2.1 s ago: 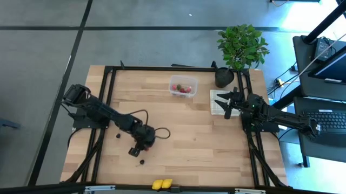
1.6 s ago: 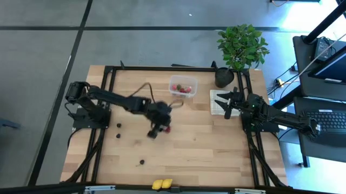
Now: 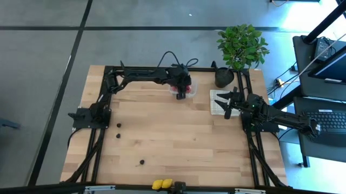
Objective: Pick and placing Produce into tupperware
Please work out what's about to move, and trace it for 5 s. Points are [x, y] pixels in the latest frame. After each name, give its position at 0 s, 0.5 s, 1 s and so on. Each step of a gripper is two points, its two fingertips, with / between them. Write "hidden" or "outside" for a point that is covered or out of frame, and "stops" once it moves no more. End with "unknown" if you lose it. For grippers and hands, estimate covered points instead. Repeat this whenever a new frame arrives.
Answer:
robot's left gripper: [188, 87]/[188, 90] [188, 88]/[188, 91] [188, 89]/[188, 90] [188, 89]/[188, 89] [188, 88]/[188, 88] [184, 79]/[184, 81] [158, 97]/[157, 100] [149, 104]/[148, 108] [136, 109]/[135, 112] [130, 116]/[130, 119] [128, 122]/[128, 126]

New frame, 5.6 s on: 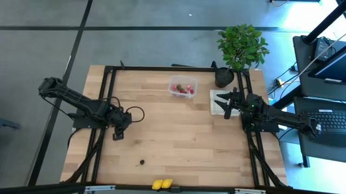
dark berry: hidden hidden hidden hidden hidden hidden hidden [142, 127] [164, 98] [178, 82] [182, 80]
robot's left gripper: [125, 127]/[125, 130] [126, 126]/[125, 128] [125, 124]/[124, 129] [124, 126]/[124, 130] [124, 127]/[124, 130] [125, 127]/[125, 128] [127, 133]/[127, 133] [144, 128]/[144, 128] [171, 95]/[171, 95] [181, 79]/[181, 79] [184, 78]/[184, 78]

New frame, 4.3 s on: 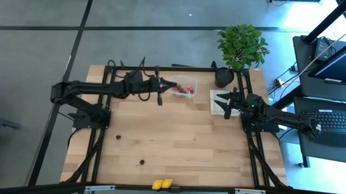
dark berry: [175, 85] [182, 79] [182, 82] [181, 84] stops
robot's left gripper: [177, 83]/[177, 83] [184, 77]/[184, 77] [183, 79]/[183, 79] [183, 84]/[183, 84] [182, 85]/[182, 85] [182, 85]/[182, 86] [182, 85]/[183, 86] [183, 84]/[184, 85] [185, 81]/[186, 84] [171, 96]/[172, 98] [160, 107]/[160, 110]

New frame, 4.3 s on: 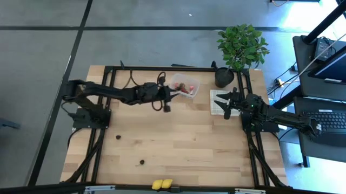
robot's left gripper: [179, 91]/[179, 93] [164, 103]/[164, 104] [157, 111]/[157, 119] [152, 130]/[151, 138] [147, 145]/[146, 154] [142, 153]/[142, 162] [143, 158]/[143, 166] [143, 158]/[142, 166] [143, 160]/[143, 164] [145, 152]/[144, 155] [160, 120]/[160, 124]

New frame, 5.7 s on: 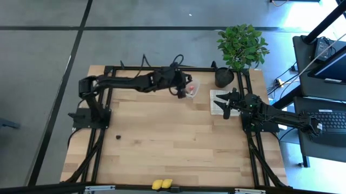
dark cherry with stem: [190, 80] [191, 83] hidden hidden hidden hidden hidden [188, 89] stops
robot's left gripper: [191, 76]/[192, 80] [191, 80]/[193, 83] [188, 84]/[190, 87] [186, 85]/[188, 88] [186, 85]/[188, 88] [186, 84]/[188, 88] [190, 82]/[192, 85] [186, 83]/[186, 86] [153, 92]/[155, 99] [136, 116]/[137, 124] [124, 131]/[126, 139]

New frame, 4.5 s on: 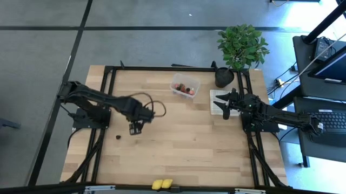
dark berry: [118, 137] hidden hidden hidden hidden hidden hidden hidden [181, 76] hidden hidden
robot's left gripper: [136, 116]/[137, 124] [124, 131]/[126, 139] [118, 134]/[120, 141] [116, 133]/[118, 141] [117, 135]/[119, 140] [118, 136]/[118, 139] [135, 137]/[135, 140] [169, 98]/[170, 102] [184, 71]/[184, 75] [184, 82]/[184, 84] [179, 84]/[180, 87]

